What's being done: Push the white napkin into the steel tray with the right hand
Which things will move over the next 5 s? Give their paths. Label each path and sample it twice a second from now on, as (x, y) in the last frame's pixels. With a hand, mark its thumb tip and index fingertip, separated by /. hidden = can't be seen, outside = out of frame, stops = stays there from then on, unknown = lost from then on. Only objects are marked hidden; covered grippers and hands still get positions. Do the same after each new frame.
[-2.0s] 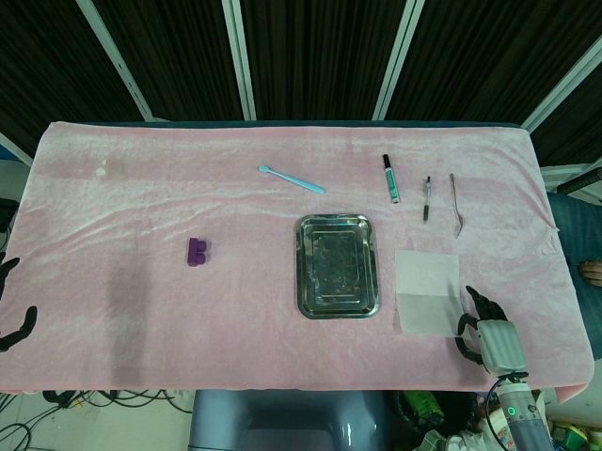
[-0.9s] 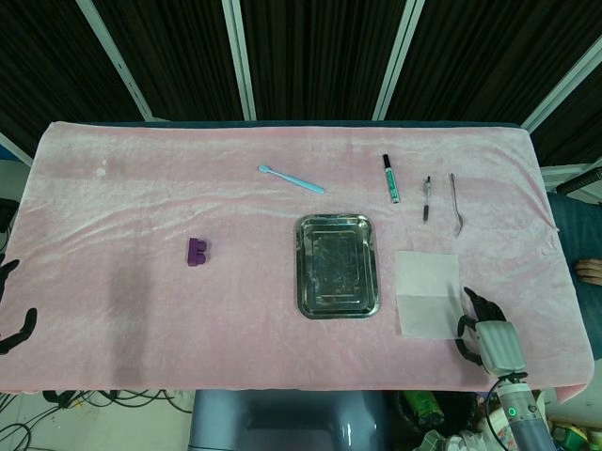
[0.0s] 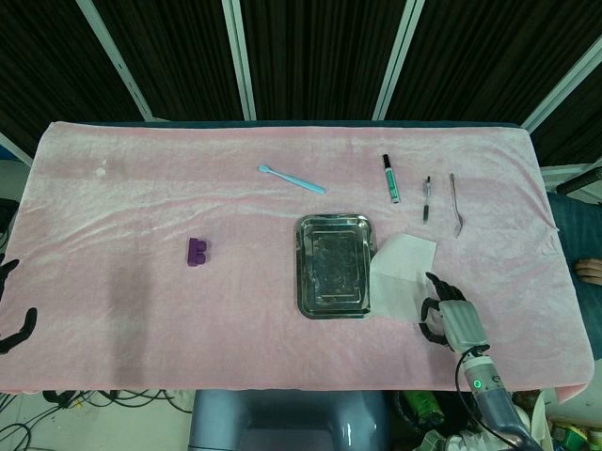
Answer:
white napkin: (402, 278) (380, 265) (348, 270) (346, 272) (343, 273) (342, 269) (343, 266) (343, 265) (343, 265) (344, 267) (340, 261)
right robot hand: (421, 324)/(423, 319) (395, 313)/(397, 309) (384, 305)/(385, 301) (379, 309)/(380, 305) (373, 314)/(374, 308) (369, 310)/(370, 304) (368, 306)/(369, 301) (369, 305)/(370, 300) (369, 306)/(370, 301) (370, 308)/(371, 303) (367, 304)/(359, 274)

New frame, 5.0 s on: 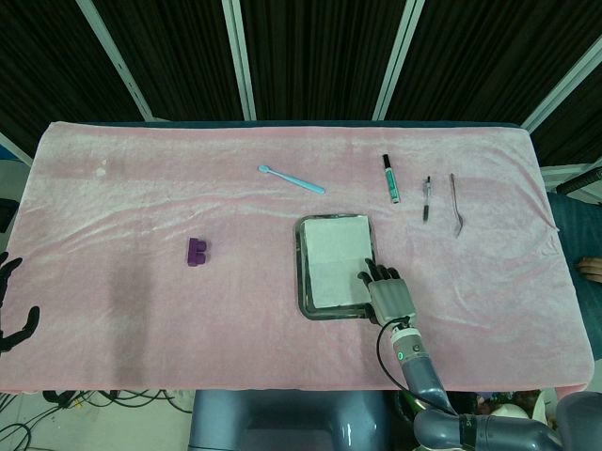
right robot hand: (367, 304)/(359, 274) (364, 299)/(356, 268) (353, 285)/(344, 249) (345, 289)/(336, 252) (343, 295)/(333, 259) (344, 296)/(334, 261) (345, 295)/(336, 261) (343, 297)/(334, 261) (341, 297)/(332, 261) (340, 295)/(331, 258) (361, 285)/(353, 244)

